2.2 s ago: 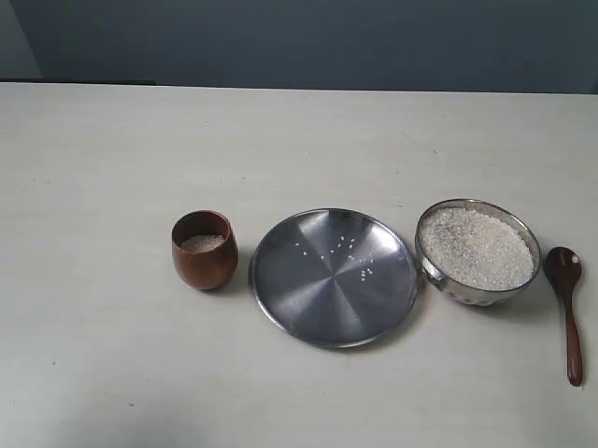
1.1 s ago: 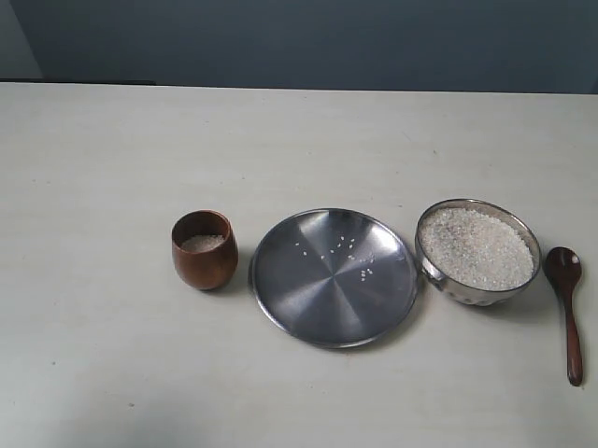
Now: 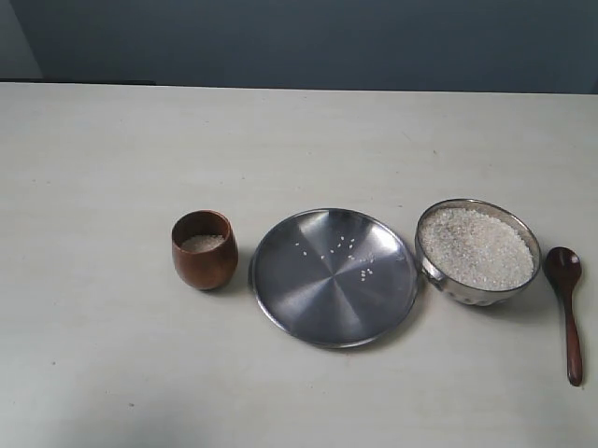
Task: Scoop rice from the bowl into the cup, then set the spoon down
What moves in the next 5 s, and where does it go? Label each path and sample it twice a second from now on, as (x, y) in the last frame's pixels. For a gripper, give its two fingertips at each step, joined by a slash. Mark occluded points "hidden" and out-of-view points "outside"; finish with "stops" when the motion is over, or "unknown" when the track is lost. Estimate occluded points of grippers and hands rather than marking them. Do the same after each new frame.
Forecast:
left gripper: outside outside outside outside outside outside outside outside (31, 186)/(27, 213) (41, 220)/(34, 251) (39, 234)/(33, 260)
right gripper: outside outside outside outside outside outside outside outside outside (582, 246)/(596, 246) (577, 260)/(596, 260)

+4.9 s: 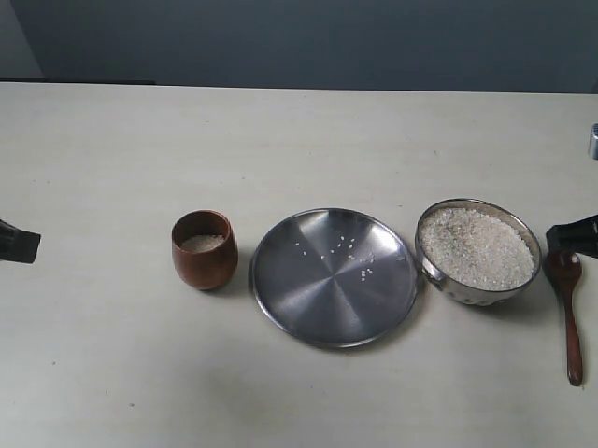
dark red wooden spoon: (567, 309) (567, 309) (567, 309) (567, 309) (567, 309) (567, 309) (567, 309) (580, 241) (589, 177) (564, 200) (531, 224)
left gripper: (39, 235)/(33, 261) (40, 231)/(33, 257) (40, 226)/(34, 252) stops
right gripper: (579, 254)/(596, 254) (567, 283)/(595, 283) (555, 313)/(592, 313) (552, 337)/(591, 337) (563, 352)/(591, 352) (565, 357)/(586, 357) (564, 359)/(580, 358) outside outside outside (565, 252)/(572, 243)

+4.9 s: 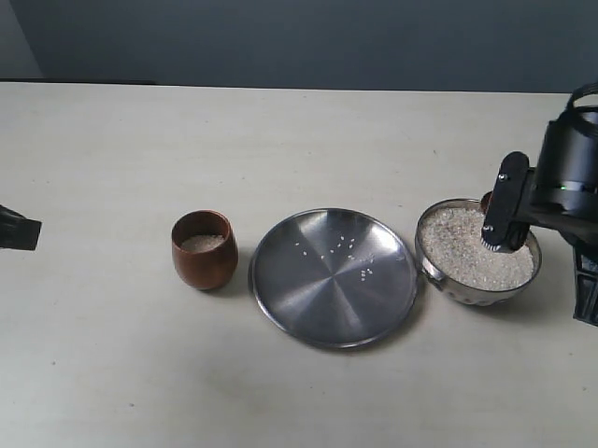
dark red wooden spoon: (531, 224) hidden hidden (521, 254) (517, 262) (515, 261) (513, 261) (508, 258) (500, 252) (470, 242) (429, 231)
right gripper: (567, 252)/(575, 244) (558, 254)/(565, 245) (556, 261)/(562, 252) (554, 272)/(561, 263) (550, 283)/(556, 274) (546, 285)/(553, 276) (544, 286)/(551, 277) (538, 287)/(545, 278) (529, 283)/(536, 274) (497, 278)/(505, 270) (452, 270)/(461, 263)

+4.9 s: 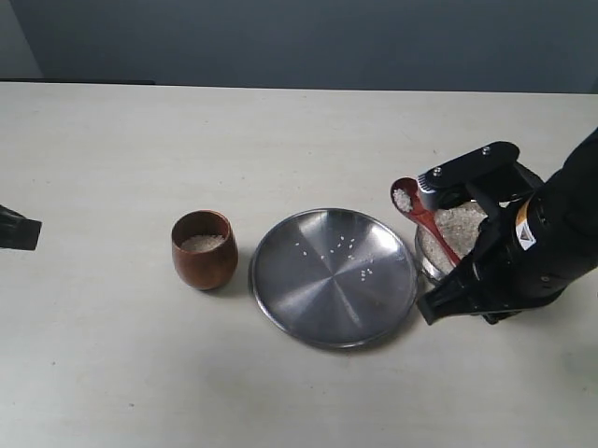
dark red wooden spoon: (439, 238) (390, 205) (313, 211) (262, 214) (252, 222) (250, 233) hidden hidden hidden hidden hidden
right gripper: (462, 276)/(471, 270) (412, 245)/(421, 238) (340, 251)/(349, 244) (293, 251)/(302, 243) (288, 248)/(295, 239) (287, 251)/(292, 241) (286, 250)/(290, 240) stops

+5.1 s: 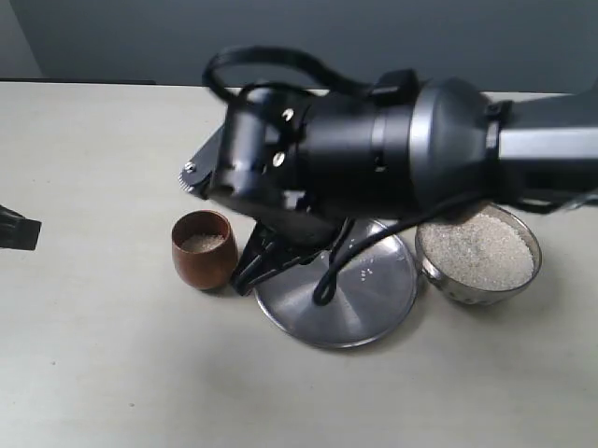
dark red wooden spoon: hidden (300, 233) (325, 273) stops
right gripper: (292, 235)/(299, 226) (319, 272)/(329, 265) (340, 309)/(351, 302) (412, 251)/(435, 244) (484, 193)/(520, 185) outside outside outside outside outside outside

